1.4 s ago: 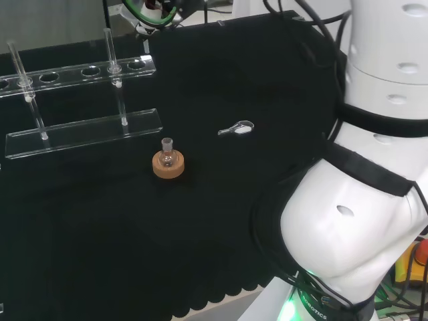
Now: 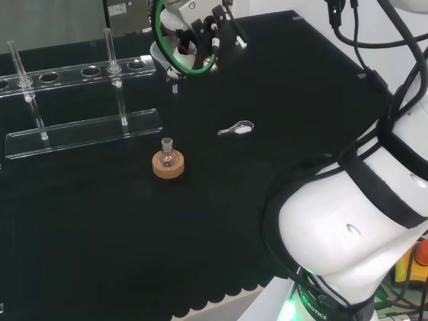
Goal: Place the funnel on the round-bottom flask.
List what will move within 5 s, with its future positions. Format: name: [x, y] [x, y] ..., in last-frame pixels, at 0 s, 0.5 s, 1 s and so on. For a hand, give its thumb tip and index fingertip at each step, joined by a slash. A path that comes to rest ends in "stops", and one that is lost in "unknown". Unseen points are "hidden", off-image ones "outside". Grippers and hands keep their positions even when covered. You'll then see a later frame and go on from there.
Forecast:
translucent plastic funnel: [171, 62] [167, 80] [163, 97] [159, 104] [161, 109] [160, 111] [161, 114] [162, 115] [162, 117] [162, 120] [163, 122]
white and black robot hand: [172, 81]/[169, 68] [169, 98]/[165, 86] [166, 116]/[162, 104] [163, 122]/[158, 110] [165, 128]/[160, 116] [163, 130]/[159, 118] [165, 132]/[161, 120] [165, 133]/[161, 121] [165, 134]/[161, 122] [165, 137]/[161, 125] [165, 139]/[162, 127]

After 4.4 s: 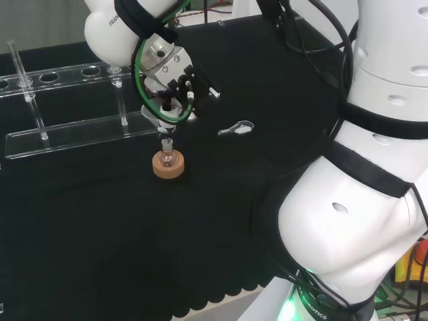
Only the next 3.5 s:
translucent plastic funnel: [162, 120] [163, 122] [163, 124] [164, 126] [165, 127] stops
white and black robot hand: [165, 136]/[161, 124] [165, 138]/[162, 127] [166, 140]/[163, 129] [166, 141]/[163, 130] [164, 137]/[162, 126] [163, 134]/[161, 122] [160, 122]/[163, 112] [193, 94]/[197, 84]

